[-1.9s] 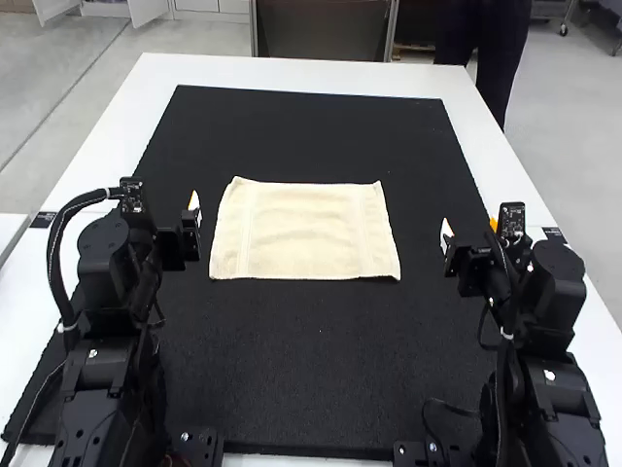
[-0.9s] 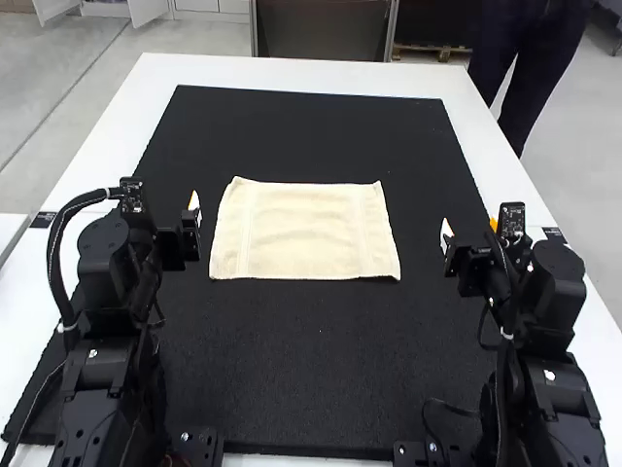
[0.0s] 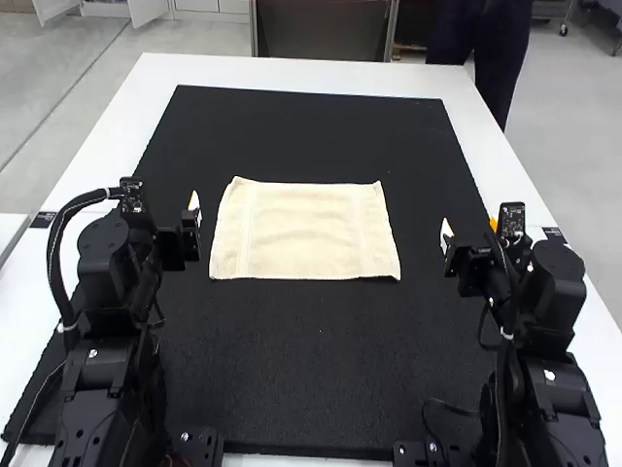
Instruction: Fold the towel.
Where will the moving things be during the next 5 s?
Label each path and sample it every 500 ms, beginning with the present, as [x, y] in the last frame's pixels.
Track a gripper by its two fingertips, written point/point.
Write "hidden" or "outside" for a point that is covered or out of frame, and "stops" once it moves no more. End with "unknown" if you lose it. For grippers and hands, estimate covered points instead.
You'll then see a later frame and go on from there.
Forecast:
robot's left gripper: [146, 201]/[195, 197] [146, 201]/[195, 197] [146, 201]/[195, 197] [147, 201]/[195, 197] [144, 189]/[195, 193] [139, 167]/[193, 176] [129, 140]/[187, 151] [114, 107]/[178, 120] [105, 79]/[172, 91] [109, 47]/[173, 56] [123, 42]/[179, 46]
robot's right gripper: [447, 222]/[494, 214] [447, 222]/[494, 214] [447, 223]/[494, 215] [447, 223]/[494, 211] [450, 214]/[499, 194] [463, 191]/[517, 175] [472, 163]/[531, 149] [486, 131]/[552, 115] [499, 99]/[568, 85] [504, 40]/[571, 29] [488, 41]/[546, 34]

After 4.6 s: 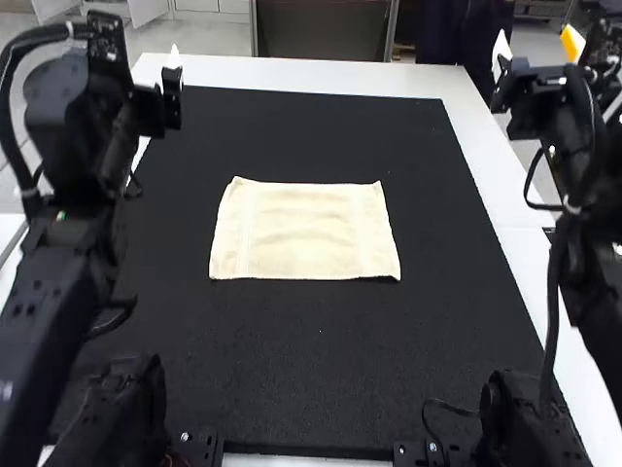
robot's left gripper: [113, 43]/[174, 50] [125, 42]/[181, 46] [156, 61]/[206, 65] [178, 59]/[225, 60] [185, 74]/[231, 75] [192, 85]/[235, 86] [200, 86]/[242, 88] [213, 90]/[253, 93] [215, 103]/[254, 106] [219, 106]/[256, 109] [222, 109]/[259, 113]
robot's right gripper: [502, 32]/[568, 22] [488, 37]/[545, 31] [480, 53]/[532, 51] [441, 67]/[487, 63] [427, 81]/[471, 76] [417, 90]/[458, 85] [407, 92]/[446, 87] [404, 89]/[442, 86] [396, 104]/[432, 102] [393, 113]/[428, 111] [388, 115]/[423, 113]

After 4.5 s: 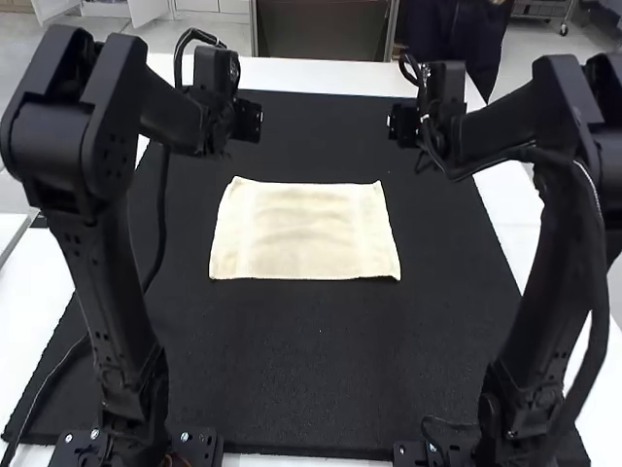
robot's left gripper: [219, 106]/[256, 109] [222, 109]/[259, 113] [226, 120]/[262, 123] [224, 122]/[259, 125] [223, 125]/[257, 128] [220, 129]/[254, 131] [222, 133]/[255, 135] [223, 152]/[256, 154] [223, 153]/[256, 156] [223, 163]/[255, 167] [222, 169]/[255, 174]
robot's right gripper: [393, 113]/[428, 111] [388, 115]/[423, 113] [381, 119]/[415, 116] [381, 126]/[413, 123] [380, 127]/[412, 124] [380, 133]/[412, 130] [379, 140]/[411, 136] [378, 147]/[410, 144] [379, 142]/[410, 138] [378, 148]/[409, 143] [377, 154]/[408, 149]

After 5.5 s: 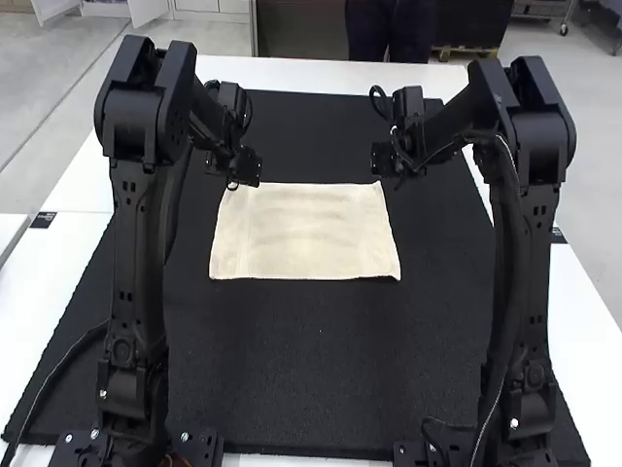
robot's left gripper: [222, 170]/[255, 174] [223, 181]/[255, 186] [226, 179]/[258, 184] [226, 179]/[258, 183] [226, 183]/[258, 188] [227, 184]/[259, 188] [229, 183]/[259, 187] [231, 184]/[259, 188] [233, 184]/[258, 187] [236, 185]/[256, 188] [239, 186]/[253, 187]
robot's right gripper: [376, 160]/[407, 154] [370, 185]/[400, 179] [369, 178]/[398, 172] [365, 181]/[394, 174] [363, 185]/[392, 178] [363, 183]/[392, 177] [364, 182]/[390, 175] [367, 181]/[387, 176] [369, 181]/[384, 177] [370, 180]/[377, 179] [370, 180]/[376, 179]

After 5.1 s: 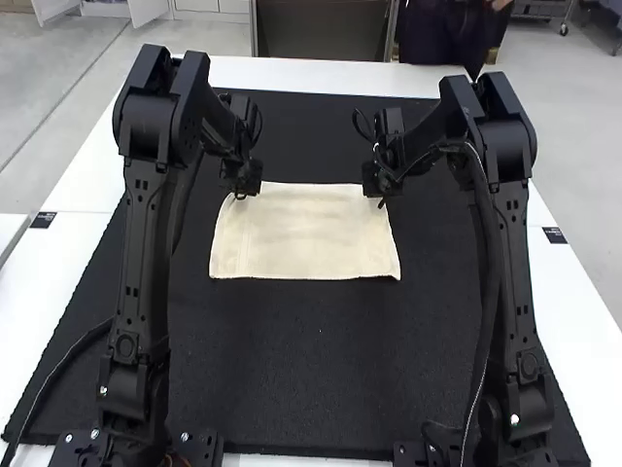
cream towel: [305, 230] [305, 230] [305, 229] [305, 227] [305, 225] [305, 222] [305, 219] [304, 216] [303, 213] [302, 209] [301, 204]
robot's left gripper: [240, 186]/[253, 187] [247, 184]/[249, 184] [248, 184]/[249, 184] [248, 181]/[250, 181] [246, 174]/[248, 174] [244, 172]/[246, 172] [241, 166]/[243, 166] [235, 165]/[238, 165] [234, 157]/[236, 156] [233, 141]/[236, 140] [233, 134]/[236, 134]
robot's right gripper: [370, 180]/[376, 179] [369, 176]/[369, 176] [370, 177]/[370, 177] [371, 169]/[371, 169] [373, 164]/[373, 164] [375, 164]/[375, 164] [378, 164]/[378, 164] [381, 152]/[381, 152] [383, 147]/[383, 147] [384, 129]/[384, 129] [385, 120]/[385, 120]

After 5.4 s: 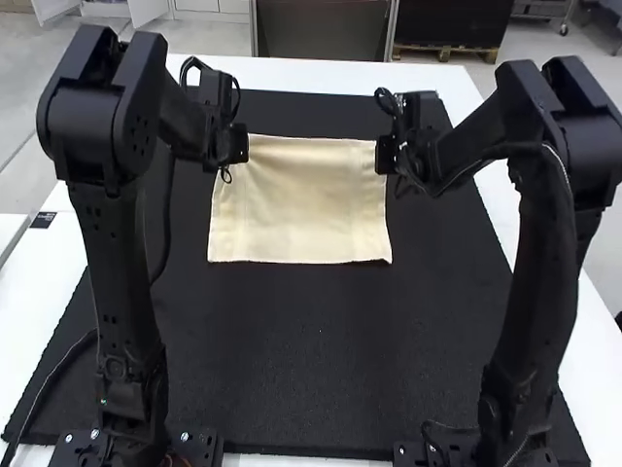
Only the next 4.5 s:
robot's left gripper: [233, 143]/[235, 143] [233, 145]/[235, 145] [232, 152]/[235, 152] [232, 160]/[234, 160] [230, 151]/[233, 150] [230, 162]/[232, 162] [229, 159]/[231, 159] [228, 165]/[231, 164] stops
robot's right gripper: [384, 139]/[384, 139] [384, 139]/[384, 139] [384, 142]/[384, 142] [385, 150]/[385, 150] [387, 148]/[387, 148] [387, 157]/[387, 157] [389, 156]/[389, 156] [389, 161]/[389, 161] stops

